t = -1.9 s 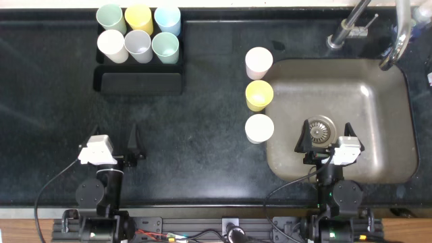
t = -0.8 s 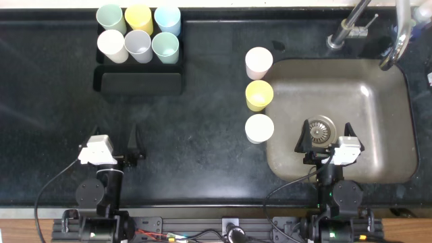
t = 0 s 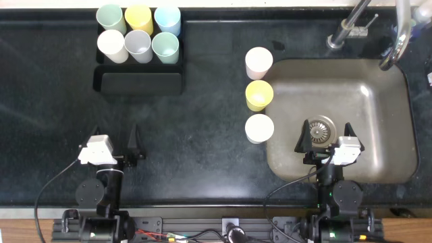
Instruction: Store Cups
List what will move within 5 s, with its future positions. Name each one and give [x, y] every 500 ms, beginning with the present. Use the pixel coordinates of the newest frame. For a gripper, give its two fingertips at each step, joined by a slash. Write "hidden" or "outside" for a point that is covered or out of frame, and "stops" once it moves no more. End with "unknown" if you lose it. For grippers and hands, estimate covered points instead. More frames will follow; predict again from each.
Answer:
pink cup: [259, 63] [259, 63] [259, 63] [259, 63] [259, 63] [259, 63] [259, 63] [259, 63] [259, 63] [255, 61] [200, 63]
robot's left gripper: [99, 127]/[134, 124] [99, 127]/[134, 124] [100, 127]/[134, 124] [96, 80]/[134, 76] [191, 32]/[227, 42] [209, 38]/[243, 45] [230, 44]/[262, 51] [224, 50]/[255, 53] [224, 55]/[254, 57] [240, 57]/[240, 57] [240, 52]/[240, 52]

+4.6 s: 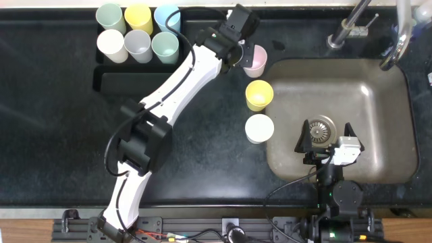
pink cup: [254, 61] [187, 63] [120, 66] [97, 68] [100, 67] [100, 65] [100, 63] [101, 64] [103, 70] stops
robot's left gripper: [241, 55]/[241, 55] [233, 52]/[233, 52] [107, 73]/[107, 73] [78, 82]/[78, 82] [83, 68]/[83, 68] [82, 70]/[82, 70] [84, 69]/[84, 69] [85, 69]/[85, 69] [86, 75]/[86, 75] [90, 76]/[90, 76] [91, 80]/[91, 80]

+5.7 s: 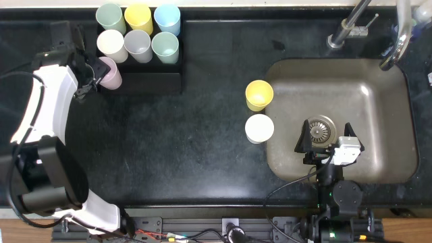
yellow cup: [259, 95] [259, 95] [259, 95] [259, 95] [256, 94] [248, 89] [239, 85] [140, 62] [124, 62] [129, 65] [132, 67]
robot's left gripper: [84, 91]/[99, 71] [82, 79]/[100, 56] [195, 51]/[227, 50] [225, 79]/[252, 85] [225, 83]/[252, 90] [246, 90]/[246, 90] [236, 83]/[236, 83] [117, 71]/[117, 70] [118, 79]/[118, 79] [131, 80]/[131, 80] [129, 80]/[129, 80]

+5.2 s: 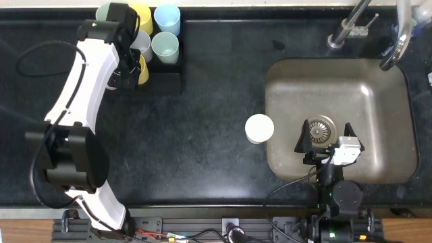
robot's left gripper: [130, 81]/[131, 80] [129, 82]/[130, 82] [131, 84]/[131, 83] [130, 89]/[133, 76] [131, 91]/[134, 76] [121, 84]/[124, 64] [94, 83]/[116, 50] [92, 94]/[120, 87] [87, 111]/[120, 114] [101, 117]/[131, 118] [111, 127]/[141, 124]

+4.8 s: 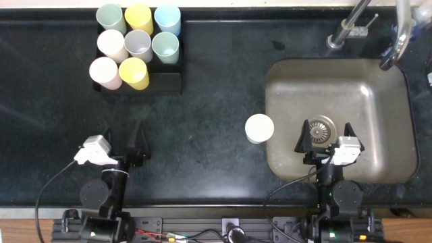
robot's right gripper: [309, 122]/[348, 124] [309, 122]/[348, 124] [309, 122]/[348, 124] [309, 122]/[348, 124] [309, 122]/[348, 124] [309, 122]/[347, 122] [299, 126]/[336, 144] [272, 111]/[312, 115] [262, 111]/[297, 113] [259, 125]/[293, 125] [264, 132]/[298, 133]

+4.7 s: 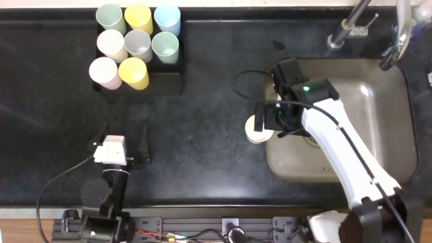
white cup: [259, 128] [259, 128] [260, 128] [262, 128] [262, 128] [245, 101] [210, 70] [180, 65] [164, 67] [163, 75] [166, 75]
robot's right gripper: [262, 127]/[296, 128] [265, 136]/[298, 137] [265, 134]/[298, 136] [282, 135]/[286, 135] [280, 130]/[280, 130] [266, 101]/[266, 101] [229, 68]/[229, 68] [196, 61]/[196, 61] [182, 65]/[182, 65] [181, 74]/[181, 74] [186, 72]/[186, 72]

